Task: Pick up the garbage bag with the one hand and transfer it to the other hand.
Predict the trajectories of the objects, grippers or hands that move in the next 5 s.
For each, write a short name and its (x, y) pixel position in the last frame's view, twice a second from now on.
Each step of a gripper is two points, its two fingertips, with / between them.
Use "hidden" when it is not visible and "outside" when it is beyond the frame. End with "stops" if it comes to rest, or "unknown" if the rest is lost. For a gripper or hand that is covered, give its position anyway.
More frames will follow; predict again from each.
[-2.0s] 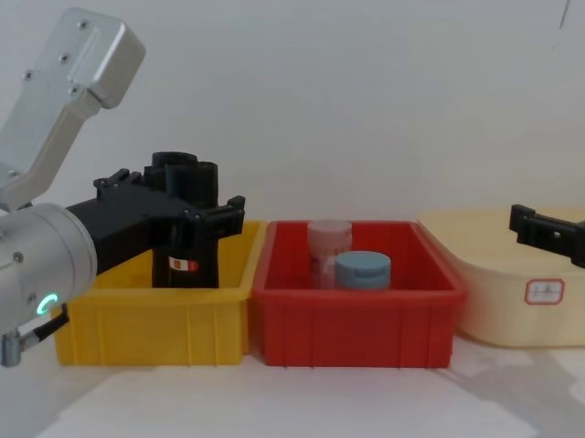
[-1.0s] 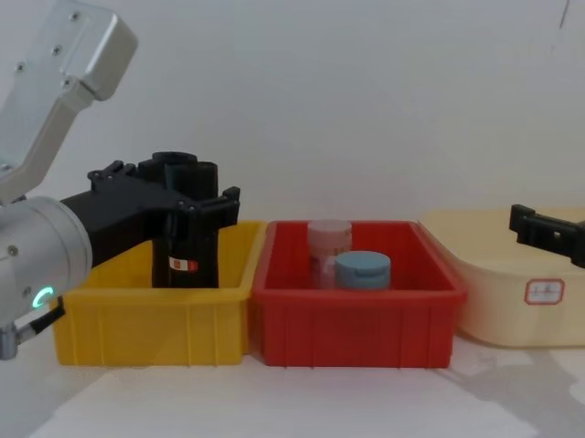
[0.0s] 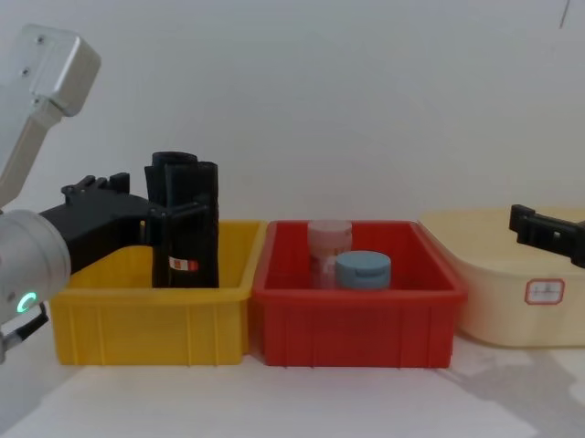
black garbage bag roll: (193, 251) (193, 251) (196, 245) (203, 232) (238, 135) (308, 81) (402, 93) (449, 122) (462, 133) (465, 136) (467, 137)
robot's left gripper: (133, 179)/(208, 202) (159, 185)/(229, 203) (187, 198)/(230, 208) (205, 181)/(236, 189) (242, 80)/(272, 91) (320, 19)/(349, 29) (415, 43)/(445, 48) (456, 72)/(487, 74) (467, 83)/(499, 83) (471, 86)/(503, 86) (472, 87)/(504, 87)
robot's right gripper: (512, 209)/outside (512, 209)/outside (512, 209)/outside (512, 209)/outside (512, 209)/outside (512, 209)/outside (512, 209)/outside (512, 209)/outside (496, 197)/(581, 182) (442, 189)/(527, 166) (429, 175)/(514, 151)

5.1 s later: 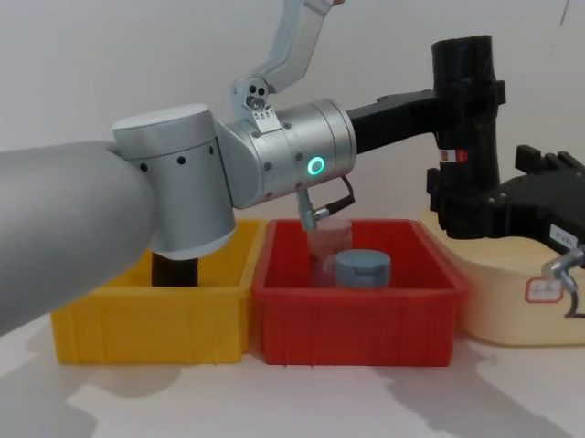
black garbage bag roll: (467, 137) (467, 137) (467, 137) (467, 137) (470, 136) (478, 132) (499, 129) (557, 125) hidden hidden (583, 262)
robot's left gripper: (472, 87)/(504, 87) (472, 87)/(504, 87) (472, 87)/(504, 87) (472, 87)/(504, 87) (472, 87)/(504, 87) (461, 87)/(518, 86) (454, 88)/(524, 87) (454, 88)/(524, 87) (454, 88)/(524, 87) (421, 81)/(491, 81) (347, 77)/(418, 79)
robot's right gripper: (430, 172)/(515, 148) (427, 176)/(509, 152) (434, 178)/(514, 155) (426, 183)/(499, 162) (435, 176)/(477, 163) (436, 169)/(478, 157) (463, 169)/(504, 159) (551, 157)/outside outside outside (523, 115)/outside

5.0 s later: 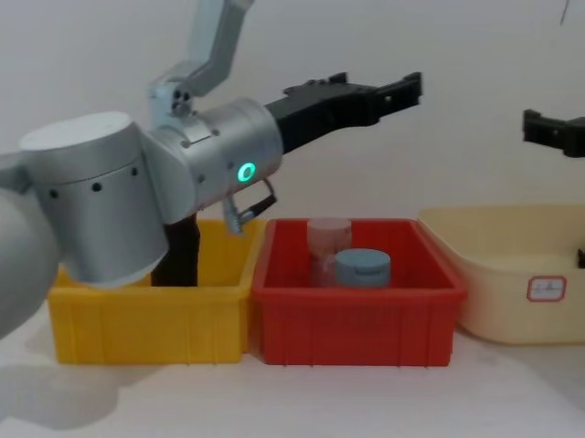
toothpick jar with blue lid: (363, 297) (363, 297) (363, 297) (363, 297) (363, 297) (363, 297) (363, 297) (363, 294) (362, 282) (367, 254) (407, 173)
robot's left gripper: (347, 77)/(418, 79) (240, 80)/(313, 85) (161, 84)/(237, 90) (135, 84)/(212, 91) (127, 84)/(205, 91) stops
robot's right gripper: (523, 115)/outside (452, 149)/(526, 127) (410, 188)/(478, 158) (379, 215)/(443, 185) (353, 231)/(415, 202) (339, 244)/(400, 214) (334, 260)/(393, 229) (331, 267)/(391, 240) (341, 267)/(382, 254) (342, 221)/(383, 216) (393, 123)/(435, 125)

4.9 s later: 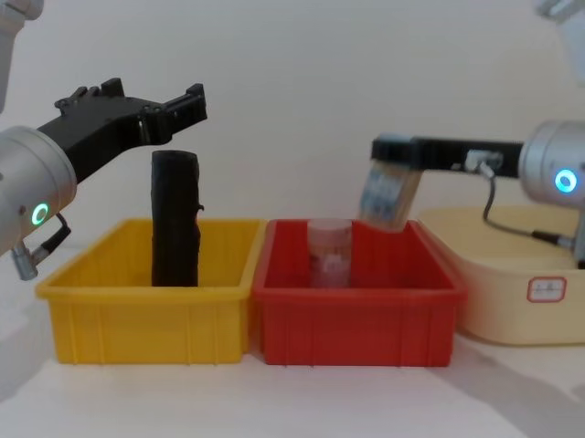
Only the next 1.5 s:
toothpick jar with blue lid: (391, 183) (468, 130) (501, 209) (521, 256)
robot's right gripper: (379, 140)/(421, 141) (458, 94)/(502, 93) (498, 123)/(553, 112) (509, 148)/(577, 131)

